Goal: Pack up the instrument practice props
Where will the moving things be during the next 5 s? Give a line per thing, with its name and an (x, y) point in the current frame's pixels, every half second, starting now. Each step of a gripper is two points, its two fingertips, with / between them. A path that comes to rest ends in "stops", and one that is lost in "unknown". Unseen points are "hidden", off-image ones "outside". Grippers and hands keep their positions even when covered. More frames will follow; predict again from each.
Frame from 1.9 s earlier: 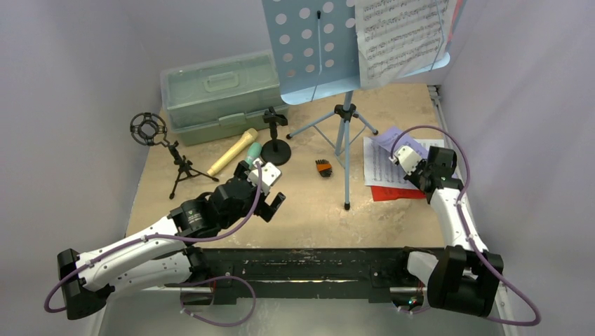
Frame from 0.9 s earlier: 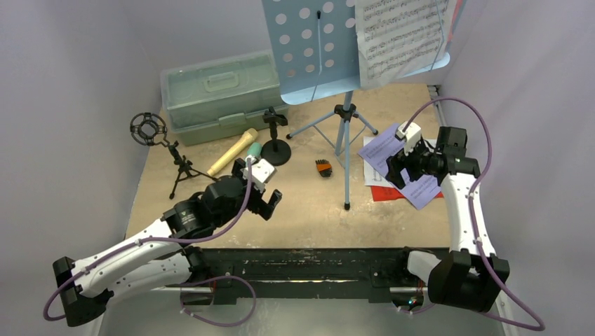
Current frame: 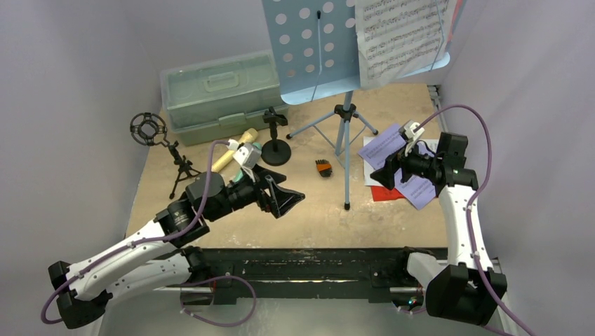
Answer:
robot's left gripper: (286, 177)/(304, 194) (291, 177)/(308, 194) (293, 176)/(309, 194) (343, 199)/(356, 230) (374, 169)/(395, 209) (354, 75)/(385, 87) (360, 70)/(386, 78) (369, 86)/(392, 94) (373, 73)/(393, 76) (384, 70)/(390, 70) (385, 75)/(386, 75)

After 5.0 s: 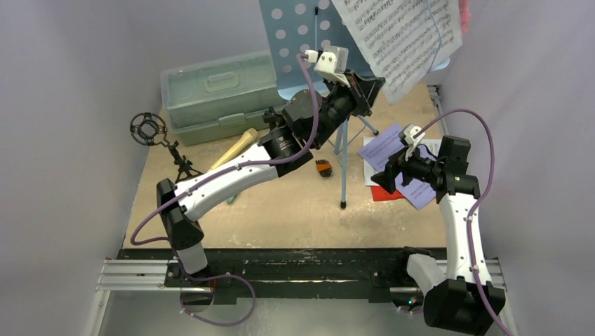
white music sheet: (398, 33) (381, 47) (352, 88) (329, 152) (316, 203) (311, 221) (312, 222) (314, 224) (315, 226) (322, 220) (343, 212)
pink music sheet: (407, 24) (399, 27) stops
robot's left gripper: (384, 77)/(385, 77) (353, 77)/(354, 77) (321, 125)/(321, 126) (303, 183)/(304, 184) (303, 200)/(304, 200) (304, 206)/(305, 207) (308, 209)/(308, 209) (310, 210)/(310, 211) (311, 211)/(312, 212) (310, 207)/(311, 208) (280, 172)/(299, 199)
robot's right gripper: (372, 177)/(389, 158) (371, 178)/(388, 160) (371, 180)/(388, 161) (372, 185)/(386, 164) (365, 201)/(372, 175) (361, 213)/(362, 182) (357, 218)/(356, 187) (354, 219)/(351, 188) (345, 216)/(340, 185) (340, 201)/(340, 201) (364, 196)/(364, 195)

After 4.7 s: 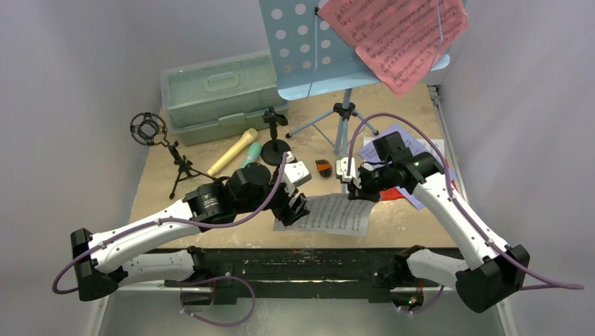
white music sheet: (327, 213) (356, 210) (386, 207) (399, 200) (402, 193) (402, 190) stops
robot's left gripper: (299, 191)/(309, 211) (269, 173)/(289, 199) (264, 174)/(284, 198) (263, 173)/(284, 196) (262, 172)/(284, 196) (262, 172)/(283, 196) (262, 172)/(283, 195) (261, 171)/(282, 194) (259, 168)/(282, 191) (260, 169)/(283, 192) (263, 171)/(285, 194)
robot's right gripper: (349, 198)/(349, 198) (378, 193)/(379, 193) (410, 192)/(410, 192) (419, 178)/(420, 178) (418, 170)/(418, 169) (417, 170)/(418, 170) (418, 165)/(419, 163) (415, 169)/(427, 156) (390, 168)/(409, 152) (369, 180)/(385, 161) (362, 186)/(376, 165)

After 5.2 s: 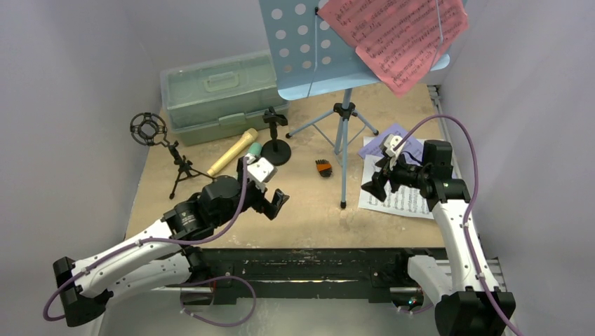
robot's left gripper: (266, 174)/(288, 195) (274, 183)/(296, 201) (285, 188)/(302, 205) (289, 191)/(306, 209) (288, 192)/(304, 210) (299, 189)/(310, 211) (333, 193)/(341, 225) (348, 181)/(360, 216) (354, 168)/(369, 204) (365, 147)/(385, 183) (356, 125)/(378, 154)

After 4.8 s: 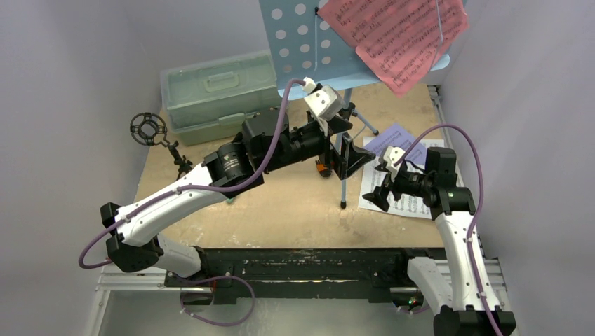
pink music sheet: (396, 29) (396, 29) (396, 29) (396, 29) (396, 29) (396, 29) (395, 28) (395, 28) (390, 39) (344, 55) (310, 86)
robot's left gripper: (354, 126)/(376, 155) (357, 124)/(379, 152) (358, 121)/(380, 149) (358, 119)/(381, 148) (362, 112)/(386, 140) (358, 79)/(387, 91) (369, 74)/(392, 75) (381, 62)/(393, 62) (389, 82)/(390, 82) (344, 97)/(344, 98) (321, 141)/(322, 142)

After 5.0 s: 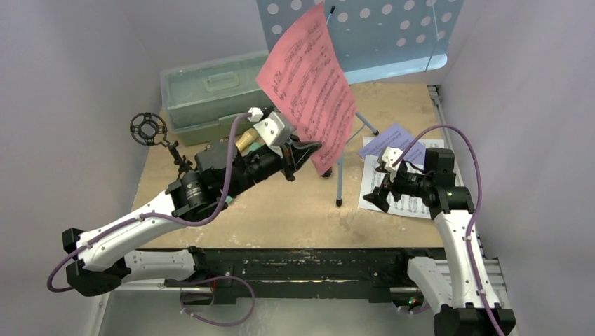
pink music sheet: (308, 89) (304, 125) (298, 155) (288, 175) (279, 195) (278, 208) (287, 214) (301, 213) (318, 213) (334, 210) (340, 201)
robot's left gripper: (321, 142)/(322, 143) (309, 174)/(309, 175) (302, 194)/(302, 195) (300, 201)/(300, 202) (299, 208)/(299, 209) (293, 220)/(293, 221) (298, 233)/(299, 234) (293, 236)/(293, 237) (285, 227)/(285, 228) (294, 218)/(294, 219) (277, 187)/(289, 214)
robot's right gripper: (363, 196)/(376, 170) (364, 196)/(376, 170) (363, 196)/(375, 170) (363, 196)/(376, 170) (363, 196)/(375, 170) (363, 197)/(375, 172) (364, 197)/(374, 171) (364, 197)/(375, 171) (364, 197)/(371, 169) (353, 199)/(353, 198) (367, 189)/(368, 189)

